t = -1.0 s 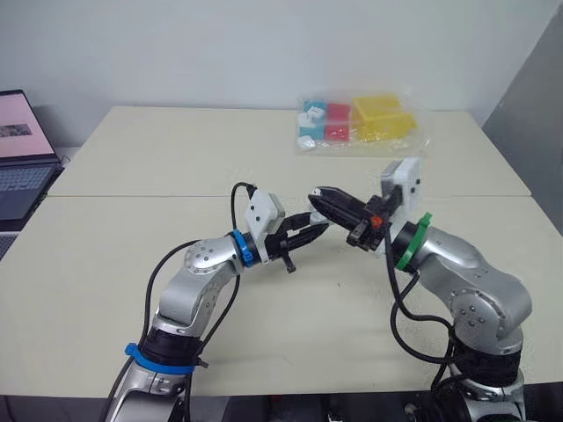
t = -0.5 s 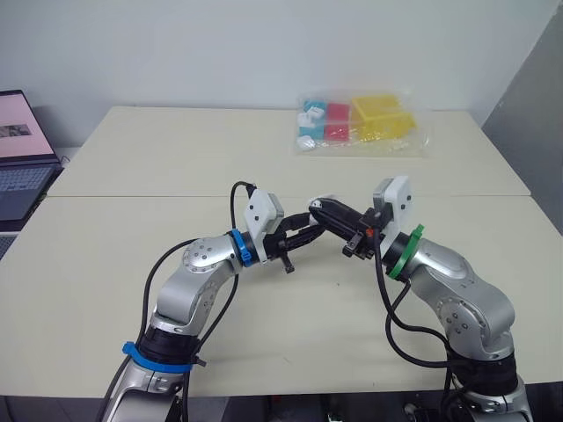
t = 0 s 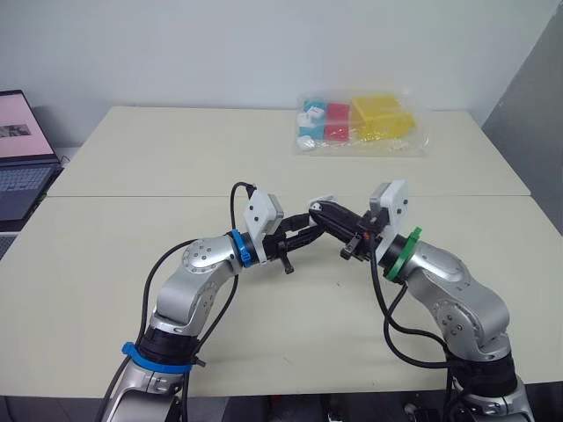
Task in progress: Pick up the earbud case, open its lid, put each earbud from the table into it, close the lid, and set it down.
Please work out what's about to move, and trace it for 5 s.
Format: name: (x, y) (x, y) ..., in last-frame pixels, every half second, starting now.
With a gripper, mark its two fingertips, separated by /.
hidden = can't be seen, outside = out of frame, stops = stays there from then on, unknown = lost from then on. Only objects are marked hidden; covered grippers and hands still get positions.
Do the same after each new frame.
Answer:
white earbud case: (323, 211) (321, 216) (316, 214) (318, 214) (323, 217) (329, 222) (331, 225) (332, 229) (332, 229) (333, 238) (335, 254)
white earbud: (317, 207) (315, 213) (312, 215) (314, 217) (318, 221) (323, 226) (325, 228) hidden hidden hidden hidden
white earbud: hidden hidden hidden (326, 213) (331, 217) (337, 222) (339, 224) hidden hidden hidden hidden
left gripper: (319, 216)/(326, 227) (318, 222)/(325, 232) (313, 218)/(321, 228) (315, 219)/(322, 228) (319, 222)/(327, 232) (323, 226)/(332, 236) (325, 228)/(334, 239) (325, 228)/(334, 240) (325, 228)/(334, 239) (327, 237)/(335, 247) (330, 253)/(337, 262)
right gripper: (314, 204)/(309, 211) (313, 209)/(307, 217) (320, 205)/(297, 232) (341, 188)/(314, 220) (354, 172)/(337, 197) (343, 187)/(341, 193) (334, 207)/(332, 211) (335, 212)/(333, 215) (325, 208)/(323, 212) (337, 215)/(336, 219) (367, 232)/(366, 235)

